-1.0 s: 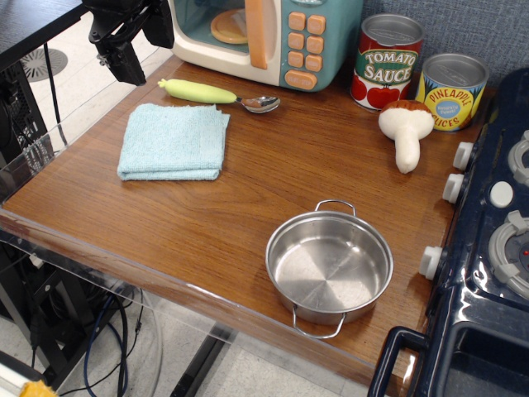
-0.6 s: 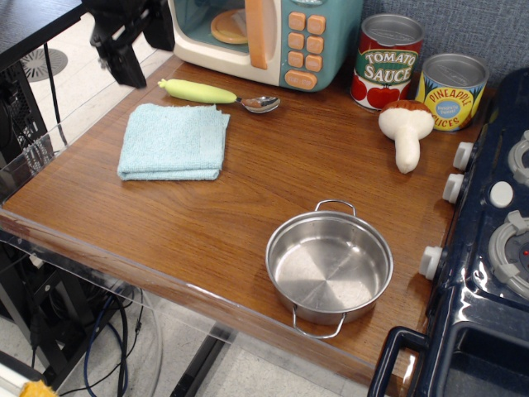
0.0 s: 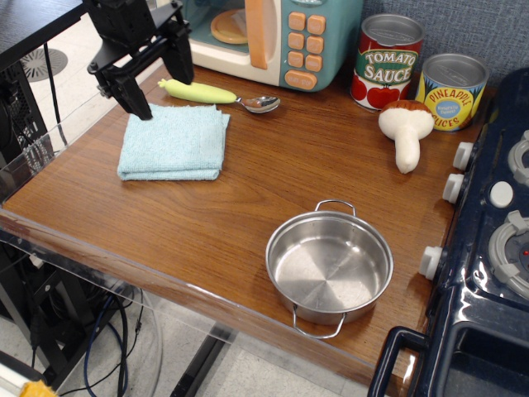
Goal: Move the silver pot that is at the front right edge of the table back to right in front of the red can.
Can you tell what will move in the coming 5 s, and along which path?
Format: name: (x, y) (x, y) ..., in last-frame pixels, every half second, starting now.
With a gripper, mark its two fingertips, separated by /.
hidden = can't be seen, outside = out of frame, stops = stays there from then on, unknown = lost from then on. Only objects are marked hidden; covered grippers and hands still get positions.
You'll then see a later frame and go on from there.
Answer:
silver pot: (329, 268) (329, 268) (329, 268) (328, 269) (324, 273) (321, 278) (325, 213) (331, 131) (320, 142) (322, 137) (317, 135)
black robot gripper: (146, 118)/(187, 83) (164, 182)/(226, 156) (198, 233)/(269, 226) (210, 262)/(274, 261) (229, 272)/(271, 273) (248, 282)/(268, 284) (263, 224)/(277, 224) (276, 150)/(290, 146) (269, 157)/(283, 152) (272, 159)/(288, 153) (253, 165)/(293, 153)

